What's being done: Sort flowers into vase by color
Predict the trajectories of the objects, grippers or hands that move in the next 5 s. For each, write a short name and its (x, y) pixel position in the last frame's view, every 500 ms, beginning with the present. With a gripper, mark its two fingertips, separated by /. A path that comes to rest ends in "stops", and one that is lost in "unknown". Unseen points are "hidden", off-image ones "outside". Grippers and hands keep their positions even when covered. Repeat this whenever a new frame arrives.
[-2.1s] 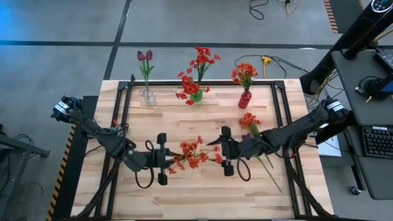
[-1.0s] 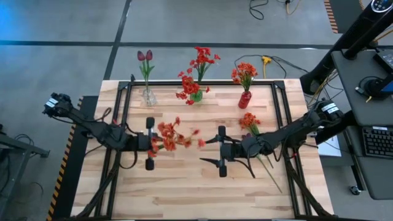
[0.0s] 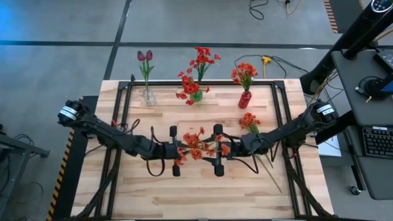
spreading orange flower bunch: (200, 147) (204, 145) (208, 142) (222, 126) (241, 102) (260, 77) (263, 71) (261, 68) stops
robot's left gripper: (198, 149)/(198, 149) (202, 147)/(202, 148) (200, 143)/(201, 149) (188, 135)/(189, 143) (170, 118)/(172, 126) (164, 113)/(167, 121) stops
robot's right gripper: (196, 156)/(196, 144) (196, 154)/(196, 146) (196, 150)/(196, 149) (212, 123)/(212, 122) (235, 91)/(235, 91) (254, 82)/(254, 82) (256, 75)/(257, 74) (255, 72)/(255, 72) stops

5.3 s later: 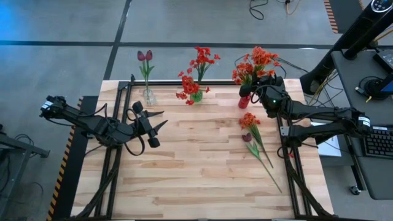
spreading orange flower bunch: (259, 67) (258, 68) (255, 74) (252, 79) (252, 80) stops
robot's left gripper: (164, 112)/(167, 119) (164, 112)/(167, 119) (164, 112)/(167, 119) (164, 112)/(167, 119) (164, 112)/(167, 119) (164, 112)/(167, 119) (164, 112)/(167, 119) (161, 109)/(165, 116) (162, 138)/(162, 146) (163, 139)/(163, 146) (164, 141)/(164, 148)
robot's right gripper: (252, 72)/(253, 72) (252, 72)/(253, 72) (250, 73)/(255, 72) (248, 77)/(256, 75) (247, 82)/(258, 79) (252, 87)/(263, 84) (260, 99)/(271, 97) (255, 120)/(265, 117) (257, 139)/(265, 133) (250, 151)/(256, 143) (255, 157)/(260, 151)

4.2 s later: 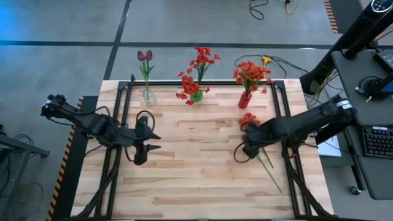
purple tulip: (258, 157) (257, 157) (257, 157) (256, 158) (251, 157) (235, 157) (211, 149) (203, 144) (194, 146) (191, 145) (192, 140)
robot's left gripper: (161, 140)/(161, 147) (164, 139)/(164, 146) (164, 141)/(165, 148) (166, 139)/(167, 147) (174, 151)/(174, 158) (183, 163)/(182, 168) (187, 150)/(186, 156) (193, 148)/(193, 155) (201, 152)/(201, 159) (200, 154)/(200, 155) (198, 150)/(198, 150)
robot's right gripper: (251, 147)/(259, 139) (247, 154)/(253, 146) (257, 160)/(263, 153) (254, 160)/(257, 156) (254, 158)/(255, 158) (237, 162)/(237, 162) (211, 155)/(211, 155) (200, 150)/(200, 149) (189, 150)/(189, 150) (188, 149)/(187, 148) (190, 146)/(188, 137)

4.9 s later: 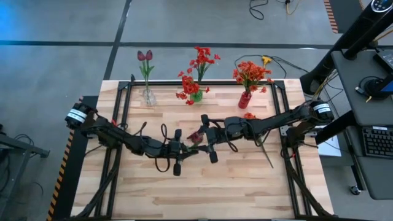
purple tulip: (194, 142) (185, 131) (176, 120) (166, 95) (157, 91) (155, 108) (156, 107) (149, 95) (143, 84) (139, 76) (139, 74)
robot's left gripper: (198, 152)/(198, 152) (195, 140)/(195, 140) (179, 123)/(179, 123) (163, 96)/(163, 96) (167, 103)/(167, 103) (175, 113)/(175, 113) (173, 104)/(173, 104) (156, 85)/(156, 85) (147, 67)/(147, 67) (143, 62)/(143, 62) (145, 63)/(145, 63)
robot's right gripper: (189, 147)/(187, 139) (194, 142)/(193, 131) (202, 133)/(202, 119) (206, 130)/(207, 118) (200, 136)/(200, 123) (182, 137)/(183, 126) (185, 133)/(186, 123) stops

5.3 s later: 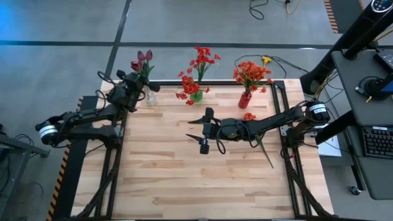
purple tulip: (141, 74) (143, 76) (144, 82) (142, 85) (140, 86) stops
robot's left gripper: (146, 64)/(147, 64) (146, 65)/(148, 65) (142, 70)/(148, 72) (136, 71)/(144, 74) (133, 72)/(144, 76) (132, 73)/(144, 77) (130, 77)/(141, 81) (130, 83)/(140, 88) (127, 94)/(137, 98) (140, 109)/(148, 115) (146, 116)/(153, 125)
robot's right gripper: (186, 133)/(188, 123) (186, 133)/(188, 123) (187, 134)/(188, 124) (189, 133)/(191, 123) (191, 133)/(192, 123) (191, 132)/(193, 122) (191, 132)/(193, 122) (191, 132)/(193, 122) (192, 132)/(193, 122) (195, 130)/(197, 120) (212, 130)/(215, 121)

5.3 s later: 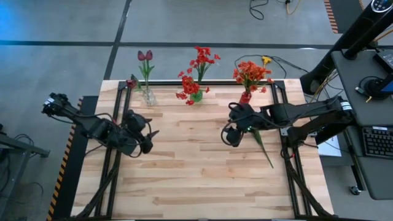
compact orange flower bunch: (254, 132) (254, 132) (254, 132) (254, 132) (254, 132) (237, 127) (225, 108) (241, 96) (257, 84) (262, 79) (262, 78)
robot's left gripper: (152, 120)/(158, 130) (155, 121)/(160, 132) (154, 121)/(160, 132) (154, 121)/(160, 131) (154, 121)/(160, 131) (154, 121)/(160, 131) (154, 121)/(160, 131) (154, 121)/(160, 131) (154, 118)/(159, 128) (154, 118)/(159, 128) (176, 135)/(179, 148)
robot's right gripper: (223, 130)/(227, 122) (242, 137)/(248, 131) (253, 139)/(262, 132) (249, 138)/(256, 132) (251, 136)/(253, 134) (245, 134)/(245, 134) (221, 112)/(221, 112) (232, 100)/(232, 100) (252, 86)/(253, 86) (255, 81)/(255, 81) (255, 79)/(256, 79)

